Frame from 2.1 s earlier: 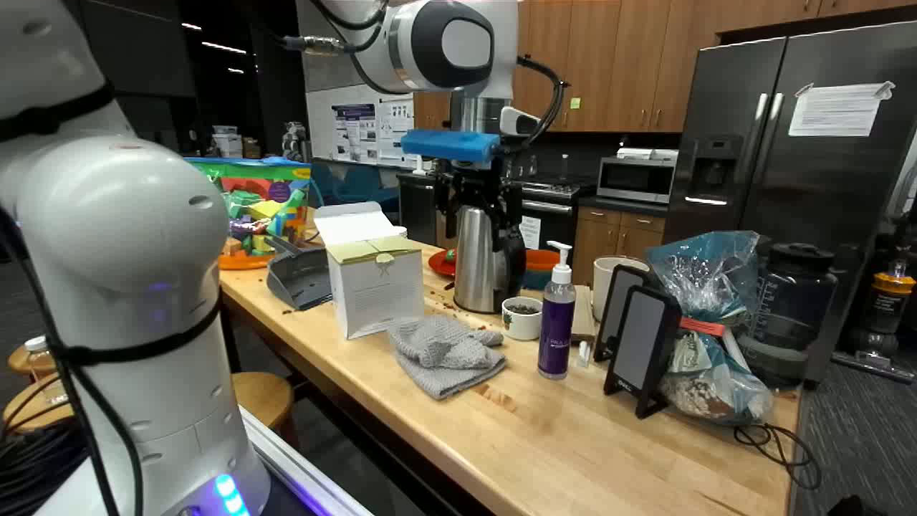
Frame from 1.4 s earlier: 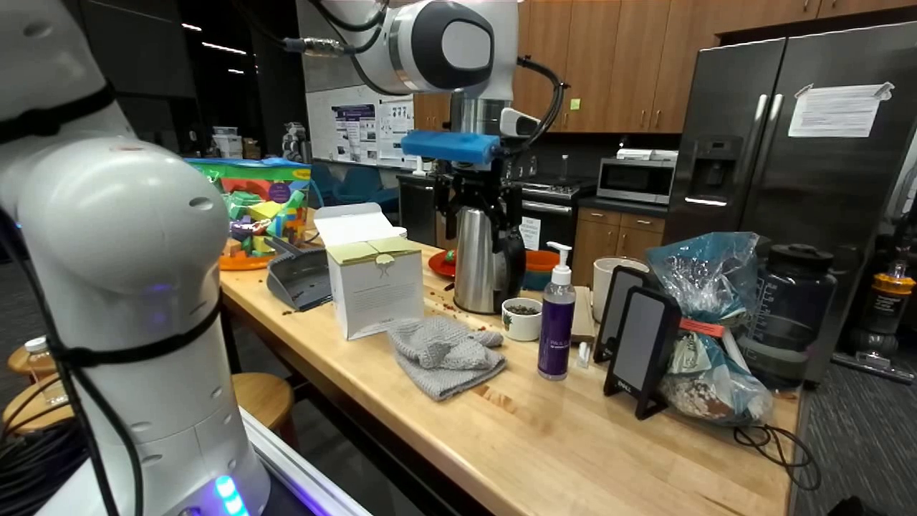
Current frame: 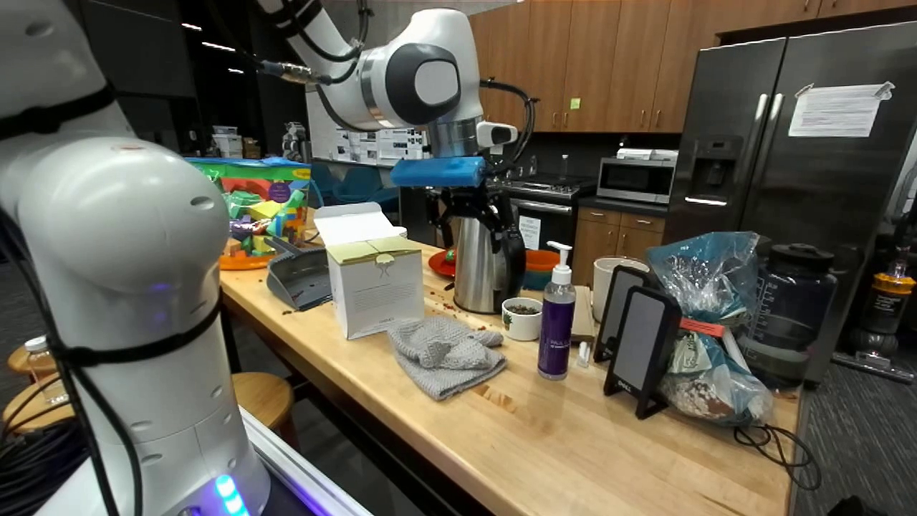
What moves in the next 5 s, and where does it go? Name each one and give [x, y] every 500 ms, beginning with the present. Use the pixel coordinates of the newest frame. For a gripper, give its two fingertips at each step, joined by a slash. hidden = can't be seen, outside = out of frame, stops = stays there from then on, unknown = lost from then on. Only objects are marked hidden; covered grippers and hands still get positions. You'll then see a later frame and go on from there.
gripper: [495, 252]/[452, 248] [482, 231]/[440, 236] [461, 206]/[421, 215] [423, 195]/[384, 208] [377, 190]/[341, 207] [336, 203]/[303, 224] [309, 217]/[278, 241] [320, 215]/[296, 244] [345, 208]/[325, 238] [363, 209]/[344, 238] [371, 204]/[352, 232]

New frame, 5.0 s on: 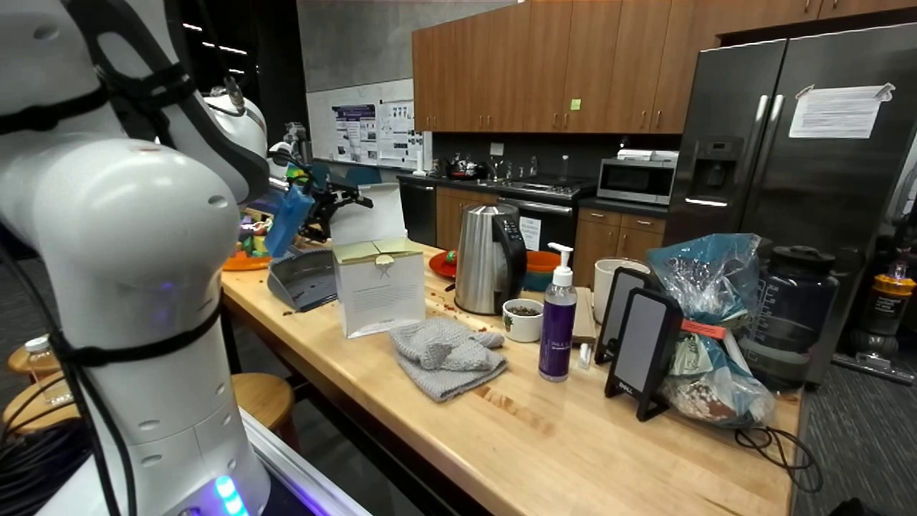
gripper: [371, 204]/[352, 232] [376, 206]/[354, 232] [381, 204]/[360, 230] [382, 203]/[361, 229] [382, 204]/[361, 230] [383, 201]/[361, 227] [383, 194]/[361, 220] [379, 182]/[359, 206] [378, 164]/[362, 191] stops

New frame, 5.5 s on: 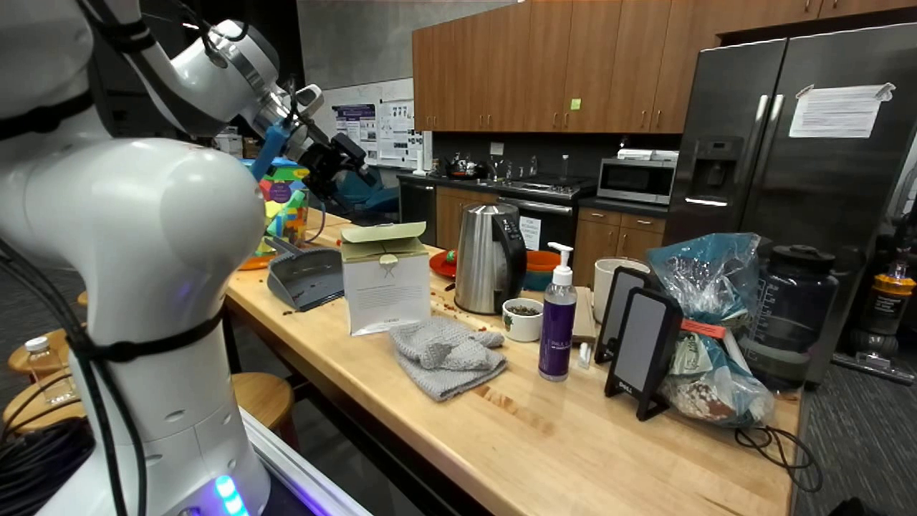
gripper: [375, 186]/[353, 208] [370, 204]/[340, 216] [379, 216]/[340, 217] [381, 224]/[337, 220] [389, 223]/[344, 220] [394, 229]/[348, 226] [401, 236]/[356, 234] [404, 241]/[359, 240] [403, 238]/[359, 237] [396, 228]/[351, 223] [399, 226]/[359, 212]

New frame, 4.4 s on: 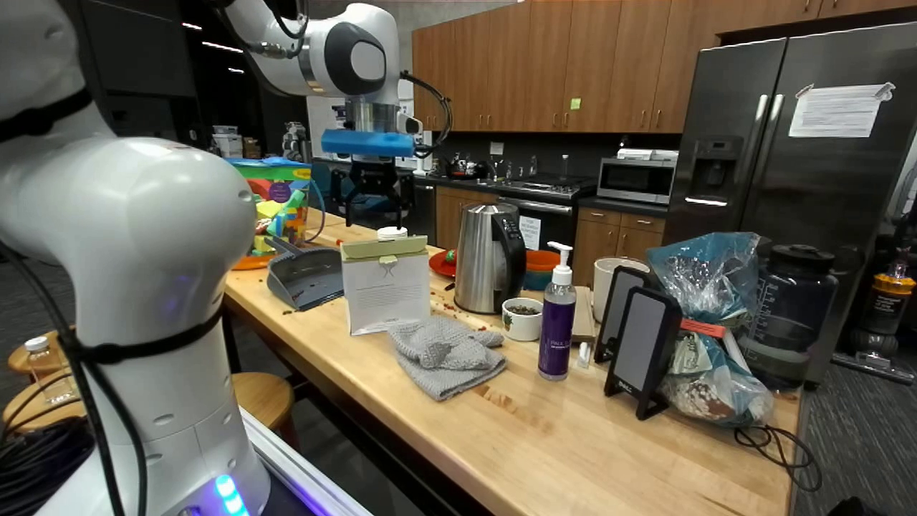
gripper: [397, 230]/[352, 227] [398, 225]/[356, 212] [404, 235]/[366, 216] [399, 239]/[363, 212] [392, 242]/[358, 210] [391, 246]/[359, 214] stops

